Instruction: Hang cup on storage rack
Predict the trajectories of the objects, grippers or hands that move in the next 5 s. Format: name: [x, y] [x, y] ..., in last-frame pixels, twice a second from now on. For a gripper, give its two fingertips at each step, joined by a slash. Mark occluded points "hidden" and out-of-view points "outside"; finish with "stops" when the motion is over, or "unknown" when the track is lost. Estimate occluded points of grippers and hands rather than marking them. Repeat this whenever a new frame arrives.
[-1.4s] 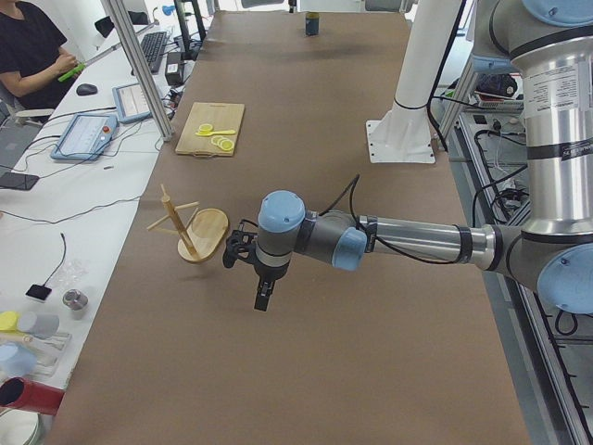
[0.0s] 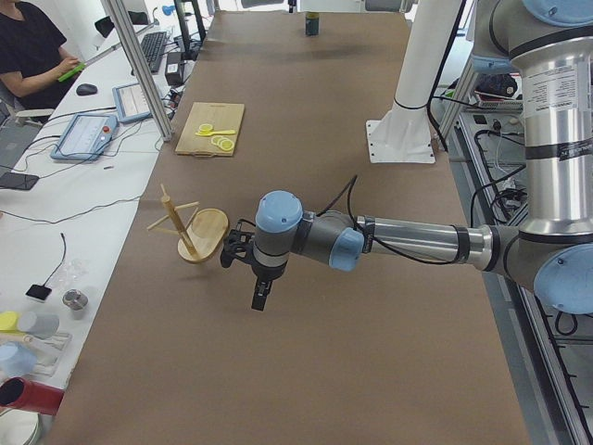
dark teal mug with yellow interior: [312, 24] [312, 24] [312, 24] [312, 24] [312, 24] [312, 24] [308, 22] [296, 17] [284, 11] [274, 16] [275, 57]
robot's left gripper: [259, 306]/[268, 275] [259, 307]/[268, 276] [257, 304]/[266, 274] [255, 301]/[265, 271] [252, 298]/[262, 268] [251, 298]/[261, 268] [250, 298]/[260, 268] [250, 300]/[261, 270] [251, 301]/[261, 271] [249, 298]/[259, 269] [247, 297]/[258, 267]
robot's right gripper: [289, 14]/[292, 7] [290, 12]/[292, 5] [296, 3]/outside [306, 7]/[310, 1] [311, 13]/[314, 7] [312, 14]/[315, 8] [312, 15]/[314, 11] [309, 14]/[309, 13] [287, 2]/[287, 1] [265, 1]/[265, 1] [254, 42]/[254, 41]

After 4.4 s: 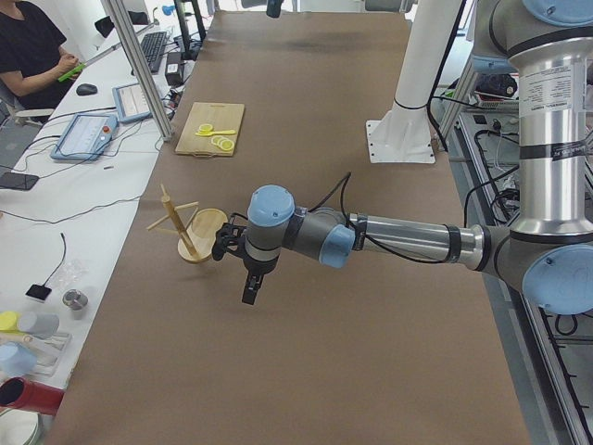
dark teal mug with yellow interior: [274, 6] [275, 48] [275, 89] [279, 110] [283, 124] [287, 135] stops
robot's left gripper: [249, 299]/[260, 269] [247, 297]/[258, 267] [246, 301]/[257, 271] [247, 304]/[258, 274] [249, 305]/[260, 275] [250, 306]/[260, 276] [246, 286]/[259, 257] [242, 208]/[259, 187] [247, 174]/[266, 157] [257, 158]/[275, 146] [276, 152]/[293, 141]
robot's right gripper: outside [254, 28]/[254, 28] [267, 82]/[266, 82] [277, 108]/[276, 108] [282, 122]/[282, 121] [283, 126]/[280, 123] [278, 120]/[269, 110] [263, 101]/[259, 93] [259, 83]/[258, 75] stops

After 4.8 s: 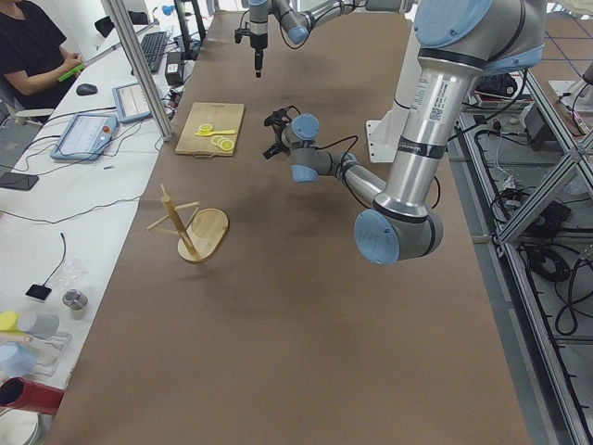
dark teal mug with yellow interior: [284, 136] [284, 136] [284, 136] [284, 136] [284, 136] [273, 122] [252, 109] [212, 95] [195, 105] [180, 117] [176, 129]
robot's left gripper: [270, 154]/[287, 143] [286, 150]/[302, 140] [290, 151]/[305, 142] [284, 150]/[298, 141] [283, 147]/[292, 142] [286, 135]/[289, 132] [264, 118]/[267, 113] [228, 101]/[229, 95] [210, 113]/[209, 108] [195, 123]/[193, 119] [189, 133]/[187, 130]

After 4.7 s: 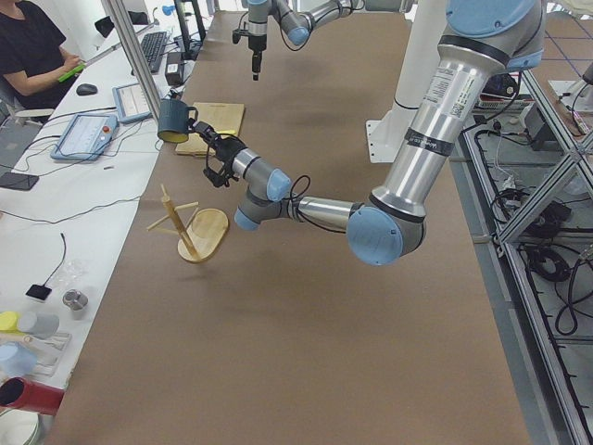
dark teal mug with yellow interior: [175, 121] [176, 133] [177, 146] [174, 157] [173, 166] [172, 175] [171, 182] [170, 188] [168, 193] stops
robot's left gripper: [192, 124]/[189, 121] [190, 136]/[188, 133] [193, 146]/[191, 143] [191, 159]/[188, 156] [189, 165]/[186, 162] [188, 174]/[186, 172] [189, 182]/[186, 180] [191, 189]/[187, 186] [198, 194]/[188, 188] [207, 193]/[196, 185] [214, 181]/[203, 173]

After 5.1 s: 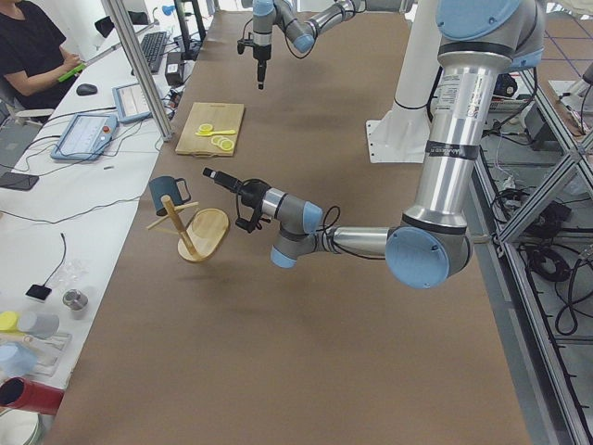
robot's left gripper: [215, 179]/[205, 170] [228, 171]/[222, 155] [230, 149]/[231, 121] [213, 154]/[222, 118] [183, 168]/[192, 130] [160, 206]/[166, 171] [167, 272]/[175, 237] [202, 310]/[209, 276] [226, 308]/[230, 275] [243, 326]/[245, 294] [250, 330]/[251, 297]
robot's right gripper: [261, 91]/[262, 83] [254, 79]/[257, 70] [250, 48]/[253, 40] [258, 31]/[260, 23] [266, 26]/[266, 17] [269, 24]/[269, 16] [270, 24]/[270, 16] [268, 23]/[269, 15] [271, 16]/[272, 8] [278, 15]/[280, 8] [277, 15]/[280, 8]

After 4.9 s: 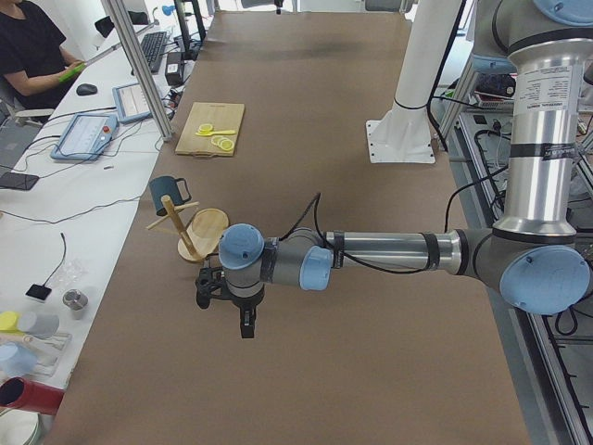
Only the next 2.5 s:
robot's left gripper: [249, 331]/[251, 298] [252, 316]/[254, 283] [260, 308]/[261, 276] [263, 311]/[264, 278] stops

